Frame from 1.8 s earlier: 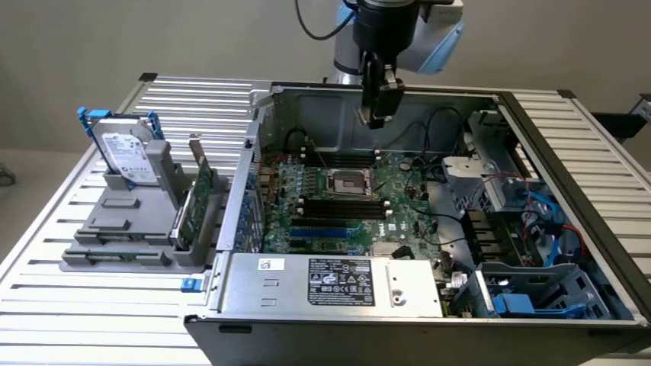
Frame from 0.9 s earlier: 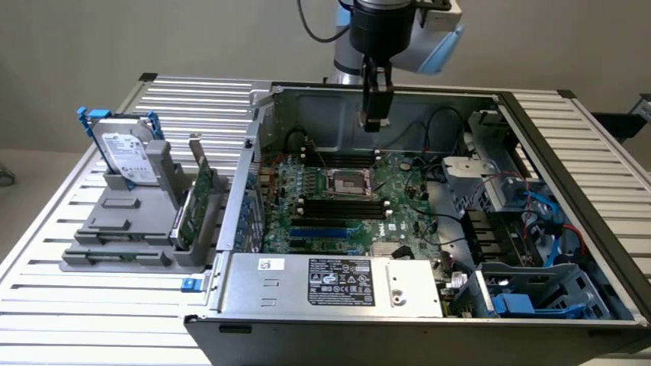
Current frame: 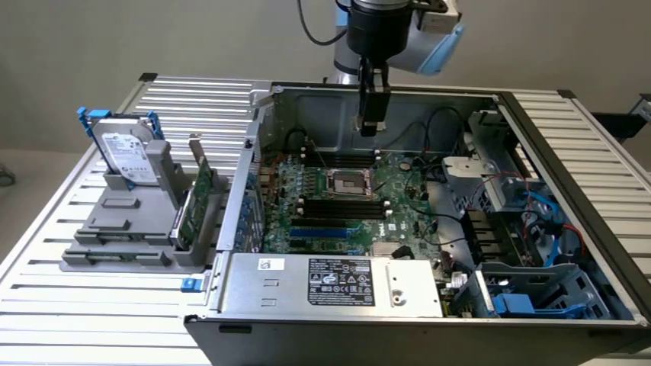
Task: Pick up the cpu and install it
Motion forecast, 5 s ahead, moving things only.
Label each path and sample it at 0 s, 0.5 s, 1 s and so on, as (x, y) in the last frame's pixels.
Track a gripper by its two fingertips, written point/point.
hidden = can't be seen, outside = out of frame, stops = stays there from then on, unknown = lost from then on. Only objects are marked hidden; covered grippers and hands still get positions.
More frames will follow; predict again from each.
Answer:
square silver CPU: (369, 127) (368, 130) (366, 134) (364, 139) (362, 144) (360, 148) (358, 153) (357, 157) (356, 161) (355, 166) (354, 170)
gripper: (369, 132)/(366, 114) (367, 136)/(365, 118) (366, 141)/(364, 122) (363, 145)/(361, 127) (361, 150)/(359, 131) (359, 154)/(357, 136) (357, 158)/(355, 140) (356, 163)/(354, 144) (356, 167)/(354, 148) (355, 172)/(353, 153) (355, 177)/(353, 158)

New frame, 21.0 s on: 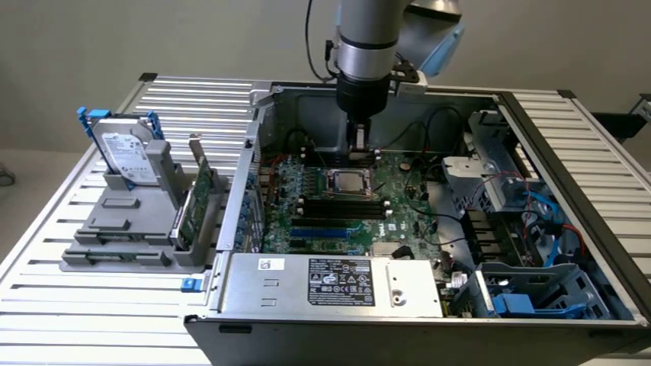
gripper: (353, 164)/(353, 164) (360, 161)/(360, 161) (369, 159)/(369, 158) (381, 156)/(381, 156) (394, 155)/(394, 155) (406, 154)/(406, 154) stops

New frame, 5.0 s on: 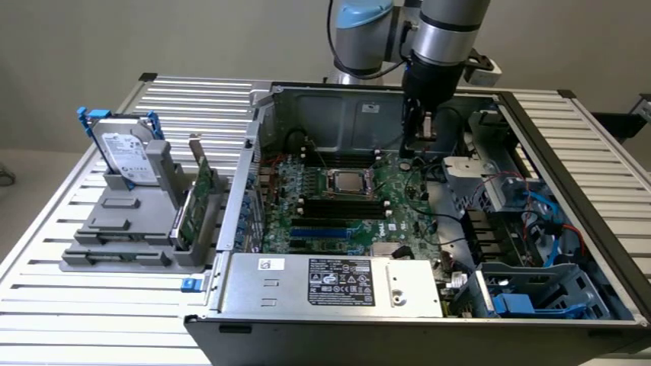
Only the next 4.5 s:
gripper: (406, 155)/(406, 155) (404, 152)/(404, 152) (393, 154)/(393, 154) (379, 155)/(379, 155) (366, 155)/(366, 155) (357, 155)/(357, 155) (351, 155)/(351, 155) (344, 155)/(344, 154) (338, 154)/(338, 154) (331, 154)/(331, 153)

